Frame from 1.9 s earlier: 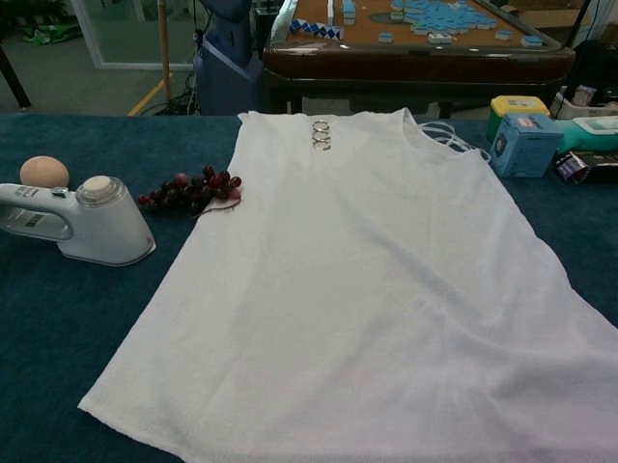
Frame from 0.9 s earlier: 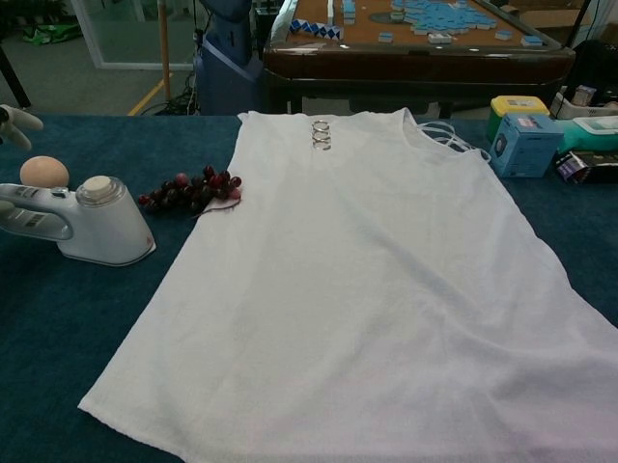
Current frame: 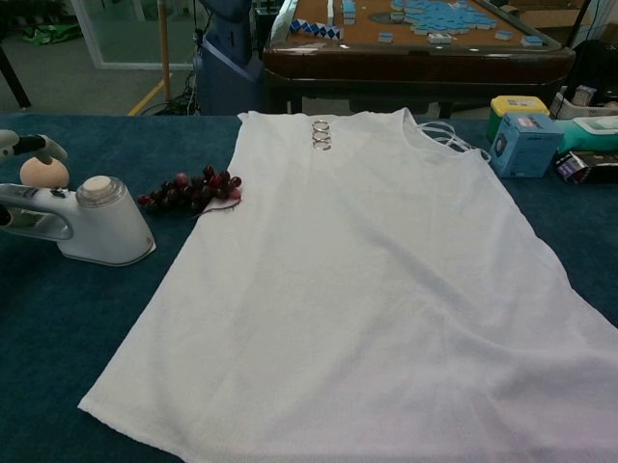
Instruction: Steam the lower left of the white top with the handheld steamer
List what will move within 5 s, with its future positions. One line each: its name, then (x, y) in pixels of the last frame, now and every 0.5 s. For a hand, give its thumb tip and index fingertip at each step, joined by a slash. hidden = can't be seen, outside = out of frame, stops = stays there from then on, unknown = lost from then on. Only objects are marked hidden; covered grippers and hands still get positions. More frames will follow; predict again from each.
white handheld steamer: (84, 220) (85, 220) (88, 219) (89, 219) (95, 218) (95, 213) (92, 202) (120, 193) (177, 196) (227, 236) (262, 259)
left hand: (35, 219)/(66, 158) (48, 222)/(64, 186) (64, 223)/(73, 191) (69, 224)/(74, 193) (76, 224)/(86, 192) (73, 218)/(82, 185) (69, 205)/(73, 171) (95, 197)/(95, 160) (148, 201)/(150, 161) (201, 234)/(206, 195) (235, 255)/(242, 217)
right hand: outside outside outside outside outside outside outside outside (616, 265)/(593, 202) (616, 342)/(517, 279) (615, 369)/(498, 319)

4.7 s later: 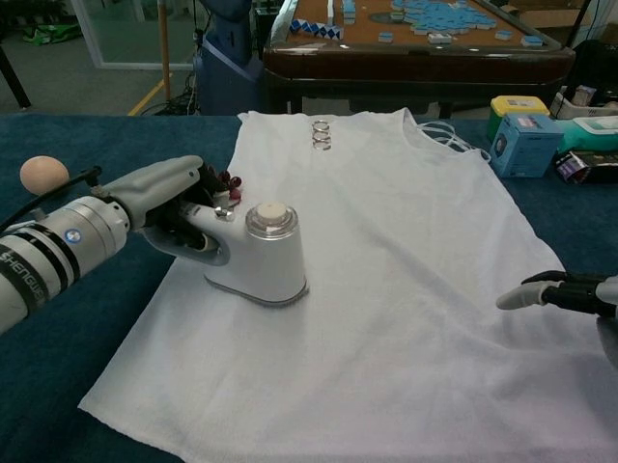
white handheld steamer: (242, 252) (275, 263) (279, 259) (267, 248) (248, 238) (279, 263) (297, 279) (244, 234) (243, 237) (296, 273) (309, 287)
left hand: (216, 247)/(223, 209) (248, 260)/(254, 223) (254, 256)/(258, 218) (243, 245)/(247, 209) (224, 238)/(228, 202) (255, 262)/(264, 223) (272, 272)/(280, 234) (218, 232)/(224, 198) (220, 239)/(227, 203) (271, 271)/(282, 233) (281, 281)/(294, 243)
right hand: (614, 365)/(497, 305) (616, 371)/(499, 329) (616, 373)/(503, 331) (616, 374)/(503, 334) (616, 375)/(502, 336) (616, 378)/(505, 338) (616, 378)/(507, 338) (616, 377)/(503, 337) (616, 379)/(501, 339) (616, 382)/(507, 340) (616, 386)/(512, 345)

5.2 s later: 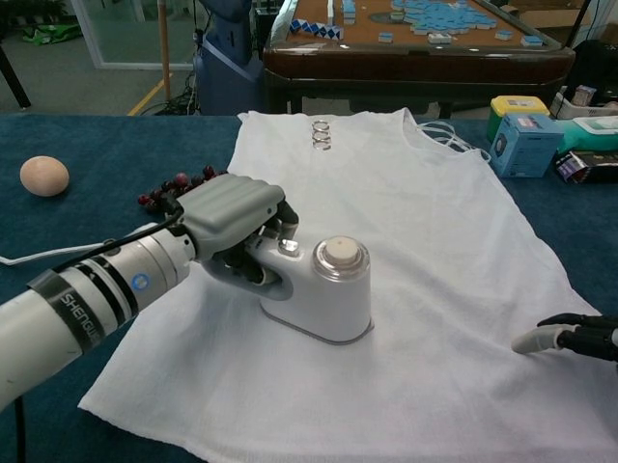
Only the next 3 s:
white handheld steamer: (303, 287) (243, 254) (166, 222) (92, 201) (70, 207) (75, 226) (74, 226)
left hand: (274, 279)/(287, 241) (214, 249)/(222, 213) (143, 214)/(148, 180) (65, 194)/(67, 159) (43, 206)/(46, 165) (49, 233)/(69, 155) (17, 238)/(40, 141)
right hand: (616, 389)/(513, 347) (616, 379)/(516, 334) (616, 320)/(519, 259) outside outside outside outside

